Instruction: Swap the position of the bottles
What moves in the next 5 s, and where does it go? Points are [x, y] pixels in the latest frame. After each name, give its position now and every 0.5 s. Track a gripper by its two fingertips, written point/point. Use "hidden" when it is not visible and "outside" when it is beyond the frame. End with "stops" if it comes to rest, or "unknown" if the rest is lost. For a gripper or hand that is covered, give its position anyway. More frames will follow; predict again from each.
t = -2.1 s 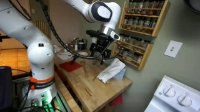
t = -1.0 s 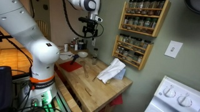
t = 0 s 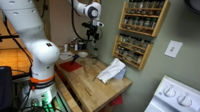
glass spice bottle with dark lid: [95, 52] [95, 52] [95, 52] [95, 52] [95, 52] [95, 52] [95, 52] [95, 52] [95, 53] [95, 55] [94, 58]
gripper: [95, 43]/[89, 40] [96, 45]/[90, 43] [97, 48]/[92, 45] [98, 50]/[93, 48] [98, 51]/[93, 49] [99, 52]/[94, 50] [99, 53]/[94, 51] [98, 53]/[95, 52] [98, 52]/[95, 51] [99, 52]/[96, 51] [95, 59]/[93, 57]

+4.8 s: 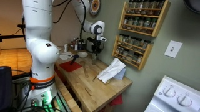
glass spice bottle with dark lid: [94, 56] [92, 61] [91, 64] stops
gripper: [97, 56]/[94, 54] [94, 62]/[91, 60] [93, 64]/[91, 62] [95, 62]/[91, 59] [98, 54]/[93, 51] [98, 54]/[93, 52] [97, 57]/[92, 54] [97, 58]/[92, 55] stops

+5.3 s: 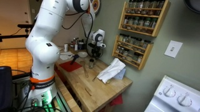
glass spice bottle with dark lid: [94, 60] [94, 60] [95, 55] [93, 51] [91, 53] [91, 54] [92, 55] stops
gripper: [96, 60]/[93, 57] [96, 59]/[94, 57] [97, 54]/[94, 53] [96, 50]/[93, 48] [93, 52]/[90, 50] [94, 53]/[91, 51] [94, 54]/[91, 52] stops

